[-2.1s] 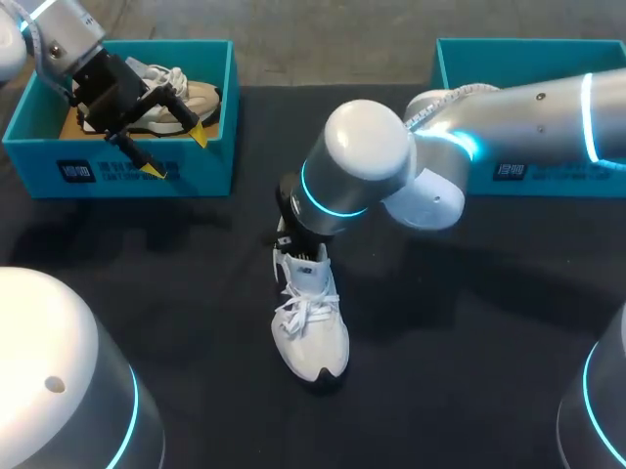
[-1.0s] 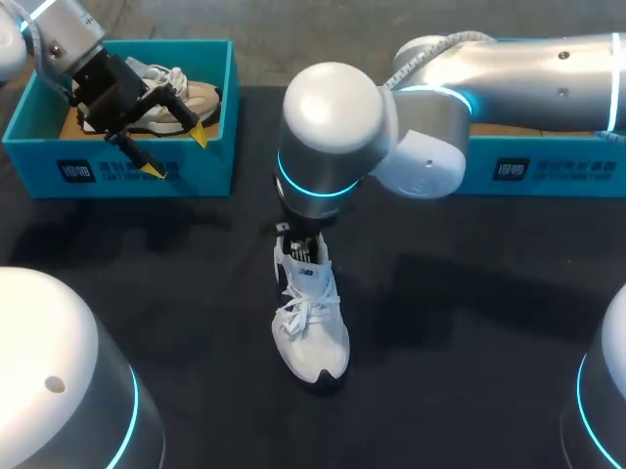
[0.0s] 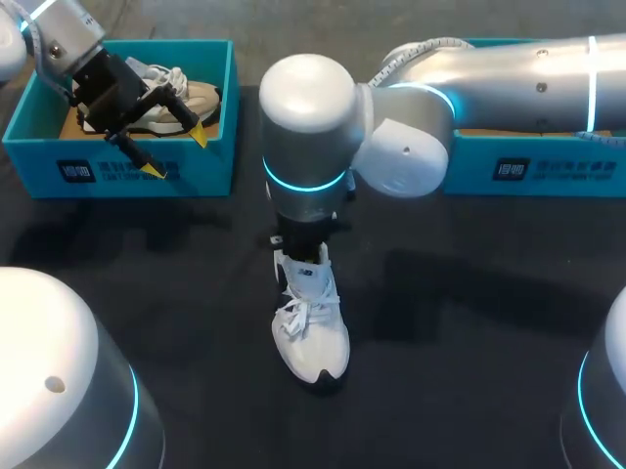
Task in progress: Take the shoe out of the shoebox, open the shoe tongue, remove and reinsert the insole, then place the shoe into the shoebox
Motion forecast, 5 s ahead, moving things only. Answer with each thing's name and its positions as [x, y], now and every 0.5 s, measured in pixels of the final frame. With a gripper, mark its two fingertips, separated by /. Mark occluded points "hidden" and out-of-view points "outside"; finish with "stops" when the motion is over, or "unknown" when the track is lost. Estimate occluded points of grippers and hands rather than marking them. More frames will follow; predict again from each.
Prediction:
robot's right gripper: [302, 263]/[302, 263] [284, 267]/[316, 262] [275, 275]/[326, 268] [271, 285]/[325, 278] [276, 281]/[331, 274] [274, 283]/[327, 274] [278, 286]/[316, 278] [291, 285]/[317, 278] [296, 276]/[316, 272] [300, 267]/[315, 265] [300, 263]/[315, 262]

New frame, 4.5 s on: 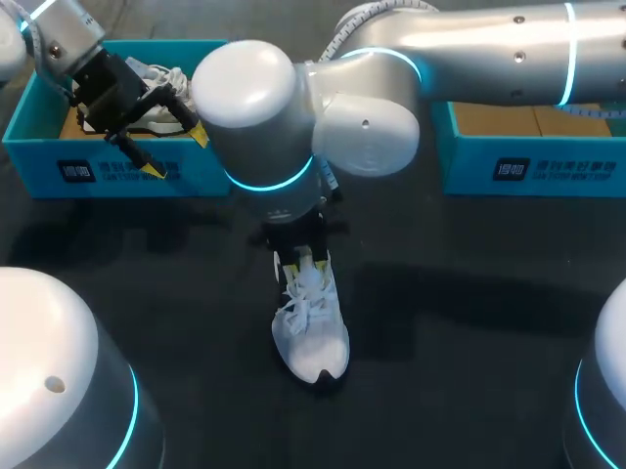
robot's right gripper: [300, 267]/[315, 265] [300, 263]/[315, 262] [299, 258]/[315, 256] [298, 237]/[316, 232] [296, 224]/[328, 208] [298, 221]/[334, 183] [302, 221]/[329, 178] [300, 218]/[311, 168] [294, 219]/[294, 169] [300, 225]/[294, 179] [305, 229]/[298, 187]

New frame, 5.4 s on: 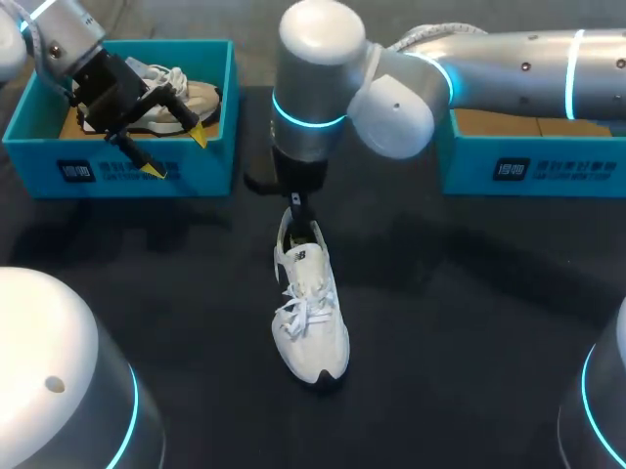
white sneaker: [310, 297] [310, 297] [310, 297] [312, 299] [330, 282] [387, 224] [449, 166] [460, 165] [508, 119] [556, 80] [582, 64]
robot's right gripper: [297, 237]/[289, 197] [299, 242]/[293, 204] [303, 243]/[298, 214] [299, 234]/[297, 224] [309, 214]/[308, 203] [353, 160]/[351, 149] [413, 100]/[409, 90] [424, 99]/[420, 89] [466, 54]/[461, 45] [513, 25]/[508, 17] [547, 14]/[543, 6]

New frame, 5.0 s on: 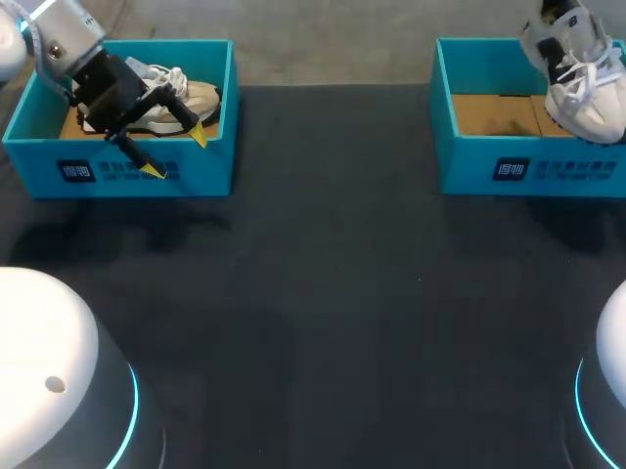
white sneaker: [582, 64] [582, 62] [569, 60] [547, 57] [529, 49] [525, 43] [540, 56] [542, 70] [544, 83] [548, 89] [548, 94]
robot's right gripper: [547, 14]/[543, 6] [547, 13]/[543, 5] [559, 10]/[559, 2] [582, 17]/[587, 11] [590, 22]/[599, 17] [601, 27]/[612, 24] [620, 47]/outside [618, 71]/outside [621, 86]/outside [624, 91]/outside outside

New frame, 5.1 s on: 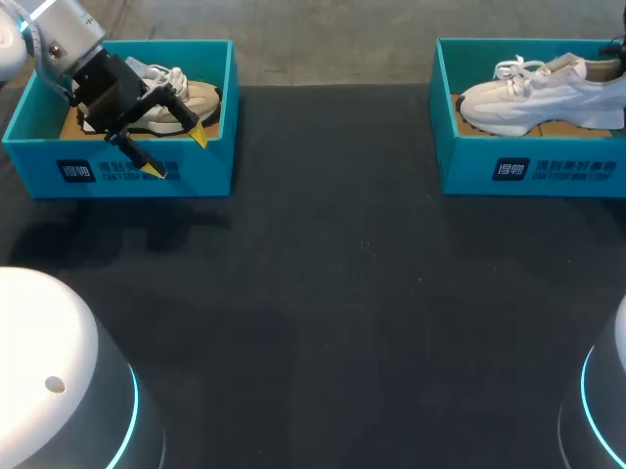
white sneaker: [548, 95] [546, 105] [543, 112] [547, 111] [551, 111] [548, 119] [547, 126] [544, 133] [543, 139] stops
robot's right gripper: outside [622, 103]/outside [617, 115]/outside outside outside [622, 121]/outside [622, 127]/outside [615, 139]/[624, 138] [609, 147]/[619, 146] [607, 154]/[617, 153] [599, 152]/[622, 151]

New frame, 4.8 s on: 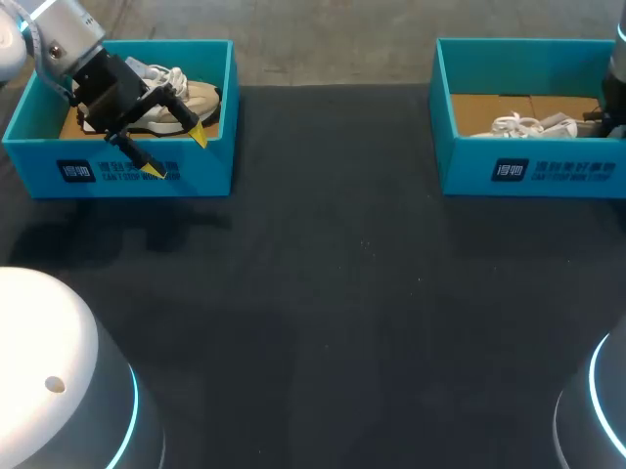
robot's left gripper: [202, 146]/[166, 173] [202, 146]/[166, 173] [202, 146]/[166, 173] [202, 145]/[166, 173] [202, 146]/[166, 173] [202, 146]/[166, 173] [202, 146]/[166, 173] [202, 146]/[166, 173] [187, 134]/[151, 159] [146, 109]/[102, 123] [107, 75]/[60, 81]
robot's right gripper: [607, 153]/[617, 153] [588, 146]/outside [586, 132]/outside [592, 105]/outside [591, 73]/outside [572, 72]/outside [561, 82]/[618, 85] [564, 83]/[623, 86] stops

